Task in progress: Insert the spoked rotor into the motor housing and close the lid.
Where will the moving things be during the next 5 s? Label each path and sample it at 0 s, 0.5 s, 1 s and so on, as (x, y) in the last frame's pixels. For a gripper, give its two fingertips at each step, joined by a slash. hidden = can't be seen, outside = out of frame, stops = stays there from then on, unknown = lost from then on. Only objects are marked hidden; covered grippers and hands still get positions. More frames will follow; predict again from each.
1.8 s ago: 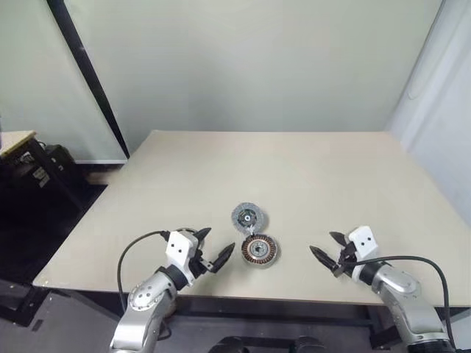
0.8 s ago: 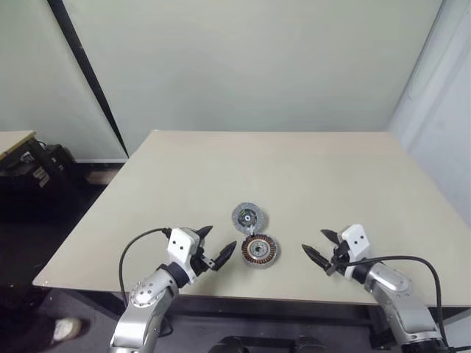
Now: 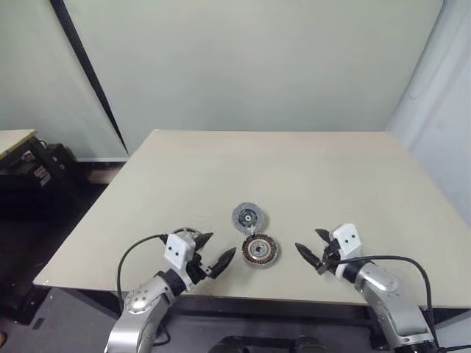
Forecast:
small metal gear: hidden (352, 268) (352, 268) hidden hidden (352, 268) (352, 268) hidden hidden (307, 244) (279, 243)
left gripper: (213, 233)/(236, 247) (212, 221)/(235, 237) (213, 218)/(235, 234) (220, 222)/(240, 239) (224, 224)/(243, 243) (227, 226)/(245, 245) (226, 227)/(245, 246) (226, 227)/(245, 246) (223, 228)/(243, 247) (219, 230)/(240, 249) (216, 237)/(237, 255)
right gripper: (295, 243)/(315, 229) (322, 233)/(347, 224) (326, 239)/(352, 232) (335, 254)/(363, 248) (338, 262)/(365, 261) (339, 267)/(366, 270) (339, 268)/(364, 270) (343, 268)/(357, 269) (330, 258)/(336, 257) (303, 242)/(308, 240) (276, 242)/(281, 239)

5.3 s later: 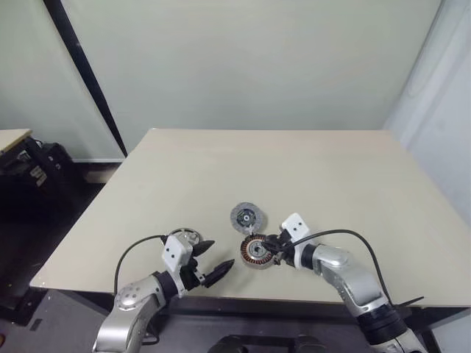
small metal gear: (263, 244) (255, 247) stops
left gripper: (215, 241)/(235, 260) (216, 244)/(235, 263) (216, 243)/(235, 262) (215, 242)/(235, 261) (215, 243)/(235, 262) (216, 243)/(237, 262) (217, 243)/(237, 262) (218, 245)/(237, 265) (218, 247)/(237, 268) stops
right gripper: (261, 243)/(266, 240) (252, 247)/(257, 244) (253, 249)/(258, 246) (253, 250)/(258, 246) (254, 249)/(258, 246) (252, 249)/(259, 243) (249, 248)/(259, 238) (255, 247)/(260, 242) (255, 249)/(259, 245) stops

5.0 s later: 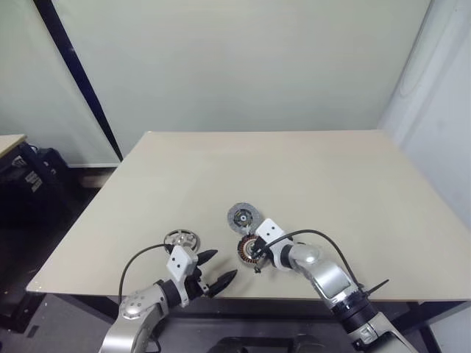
spoked metal rotor: (182, 243) (181, 243) (180, 243) (178, 243) (176, 243) (176, 242) (189, 231) (226, 231) (247, 239) (250, 244) (251, 245)
left gripper: (218, 251)/(238, 270) (218, 250)/(237, 269) (211, 250)/(232, 266) (190, 253)/(210, 257) (183, 245)/(191, 242) (177, 236)/(182, 236) (182, 230)/(185, 229) (215, 230)/(219, 230) (236, 236)/(240, 238) (241, 237)/(244, 239) (245, 232)/(248, 234)
right gripper: (252, 250)/(255, 246) (251, 248)/(255, 244) (249, 248)/(255, 243) (246, 244)/(255, 231) (254, 249)/(264, 235) (258, 248)/(269, 234) (266, 246)/(277, 233) (276, 245)/(287, 233) (282, 247)/(294, 236) stops

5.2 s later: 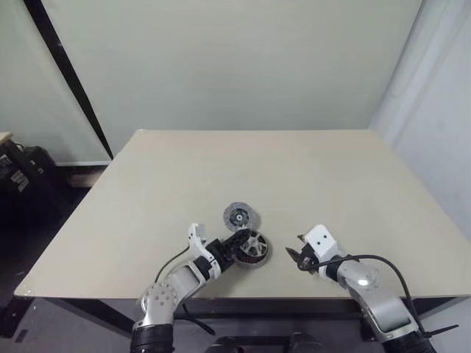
spoked metal rotor: (252, 245) (251, 248) (249, 249) (249, 249) (249, 249) (249, 249) (250, 249) (249, 250) (248, 250) (244, 250) (242, 250)
round grey motor lid: (239, 218) (239, 218) (237, 218) (236, 218) (236, 218) (237, 218) (242, 219) (254, 221) (265, 223) (271, 230) (273, 235)
left gripper: (247, 230)/(249, 232) (219, 227)/(234, 229) (205, 227)/(225, 230) (207, 229)/(220, 230) (212, 237)/(217, 238) (214, 246)/(216, 248) (214, 249)/(216, 251) (214, 249)/(216, 251) (214, 249)/(215, 251) (211, 248)/(213, 249) (206, 246)/(208, 247)
right gripper: (286, 247)/(297, 235) (272, 239)/(284, 228) (256, 242)/(264, 234) (250, 245)/(257, 231) (260, 262)/(274, 227) (264, 272)/(275, 232) (259, 269)/(266, 237) (254, 267)/(263, 238) (250, 265)/(260, 239) (239, 264)/(256, 242) (232, 262)/(255, 243)

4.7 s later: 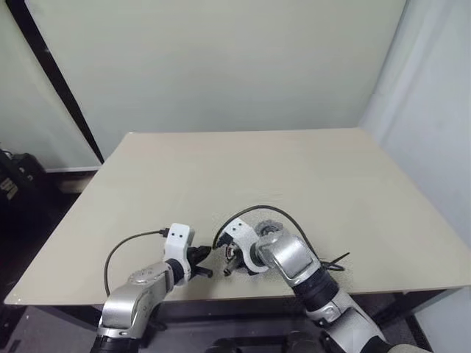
round grey motor lid: (272, 235) (274, 236) (269, 238) (270, 237) (271, 237) (270, 237) (264, 230) (245, 231) (234, 248) stops
left gripper: (210, 246)/(212, 248) (204, 246)/(206, 247) (201, 246)/(203, 247) (201, 245)/(203, 247) (202, 245)/(204, 246) (202, 243)/(204, 244) (202, 242)/(204, 243) (202, 242)/(204, 243) (201, 244)/(203, 246) (200, 247)/(202, 249) (191, 251)/(194, 252)
right gripper: (233, 263)/(255, 243) (231, 260)/(255, 243) (224, 259)/(251, 244) (244, 233)/(266, 229) (264, 208)/(281, 213) (300, 227)/(313, 226) (282, 225)/(294, 214) (239, 229)/(255, 205) (229, 255)/(244, 230) (230, 252)/(241, 227) (233, 260)/(236, 232)

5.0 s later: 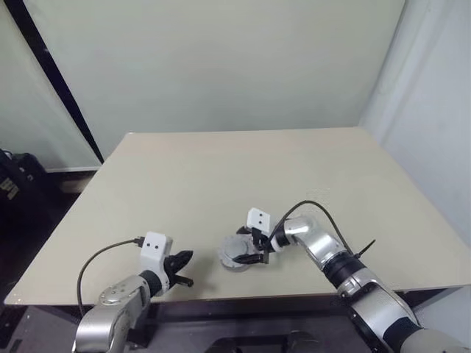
left gripper: (191, 251)/(194, 252) (188, 254)/(191, 256) (189, 255)/(191, 257) (200, 250)/(202, 252) (202, 248)/(205, 249) (203, 246)/(205, 248) (204, 246)/(206, 247) (206, 244)/(208, 246) (223, 246)/(225, 247) stops
right gripper: (233, 260)/(236, 232) (233, 263)/(235, 236) (234, 261)/(234, 238) (233, 260)/(233, 238) (231, 259)/(233, 233) (233, 257)/(235, 229) (235, 259)/(236, 232) (233, 258)/(235, 232) (233, 258)/(235, 232) (233, 258)/(235, 232) (228, 239)/(236, 218)

